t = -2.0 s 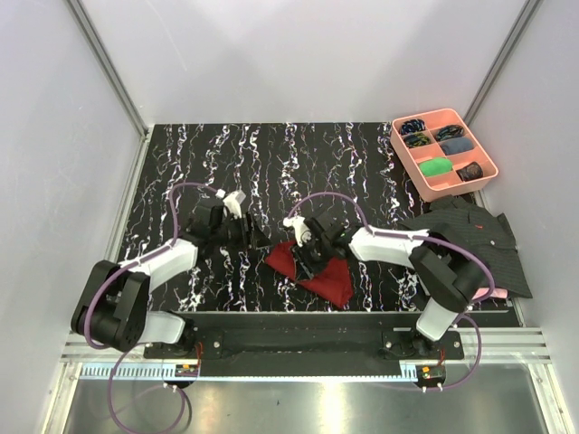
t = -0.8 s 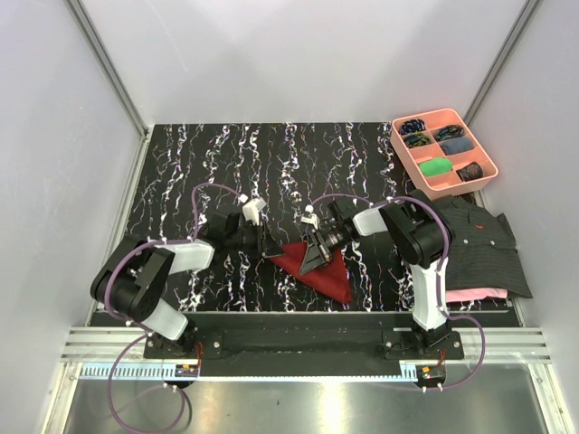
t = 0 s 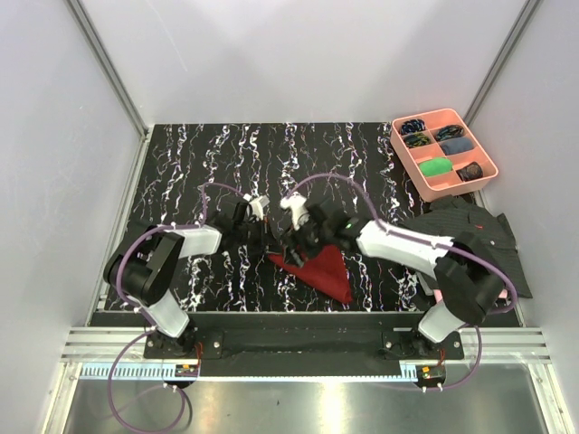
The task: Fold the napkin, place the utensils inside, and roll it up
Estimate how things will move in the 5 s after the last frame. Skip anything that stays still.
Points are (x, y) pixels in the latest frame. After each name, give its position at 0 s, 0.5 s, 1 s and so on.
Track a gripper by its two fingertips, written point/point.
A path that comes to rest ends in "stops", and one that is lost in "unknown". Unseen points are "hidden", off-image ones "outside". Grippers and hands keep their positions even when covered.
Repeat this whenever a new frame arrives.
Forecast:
red cloth napkin: (318, 269) (318, 269) (315, 268) (312, 267) (311, 267) (312, 266) (315, 260) (318, 249) (318, 249) (315, 248) (303, 257)
left gripper: (282, 251)/(267, 254) (280, 251)/(267, 253) (280, 240)/(265, 244) (278, 238)/(260, 243) (275, 248)/(256, 254) (276, 249)/(259, 255) (279, 247)/(263, 252) (283, 240)/(269, 243) (284, 238)/(270, 240) (283, 236)/(269, 238) (278, 234)/(260, 238)
right gripper: (285, 261)/(301, 267) (284, 268)/(300, 280) (287, 269)/(301, 278) (289, 269)/(304, 269) (290, 268)/(309, 262) (292, 263)/(314, 254) (294, 258)/(317, 248) (303, 237)/(319, 239) (298, 249)/(313, 258) (295, 248)/(307, 258) (289, 259)/(302, 259)

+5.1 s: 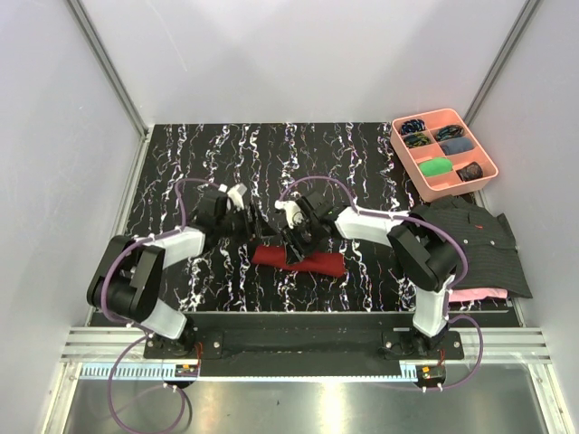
red cloth napkin: (299, 260) (299, 260) (299, 261) (299, 260) (299, 259) (299, 258) (300, 256) (304, 255) (307, 254) (311, 252) (312, 247)
left gripper: (276, 233)/(257, 239) (269, 244)/(251, 252) (267, 247)/(251, 253) (267, 245)/(252, 250) (266, 242)/(253, 245) (265, 240)/(252, 243) (267, 234)/(252, 239) (272, 222)/(252, 230) (278, 228)/(260, 236) (284, 236)/(267, 241) (283, 231)/(270, 233)
right gripper: (287, 263)/(301, 260) (287, 262)/(304, 254) (287, 260)/(305, 251) (290, 250)/(307, 247) (284, 252)/(301, 260) (274, 262)/(294, 275) (278, 260)/(298, 270) (290, 260)/(306, 257) (294, 256)/(311, 249) (295, 251)/(315, 242) (295, 245)/(314, 238)

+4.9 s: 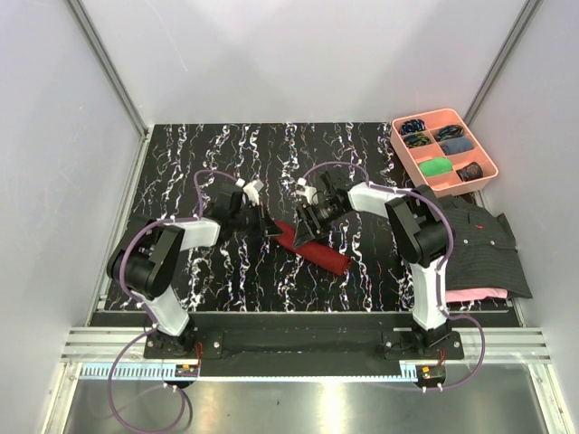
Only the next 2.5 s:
red cloth napkin: (312, 249) (313, 244) (314, 240) stops
left gripper: (282, 232)/(269, 236) (285, 227)/(272, 227) (286, 223)/(274, 222) (282, 214)/(266, 216) (246, 192)/(232, 201) (218, 190)/(207, 208)
right gripper: (294, 247)/(314, 238) (297, 241)/(316, 238) (300, 242)/(316, 241) (300, 243)/(316, 240) (316, 222)/(330, 224) (348, 214)/(360, 219)

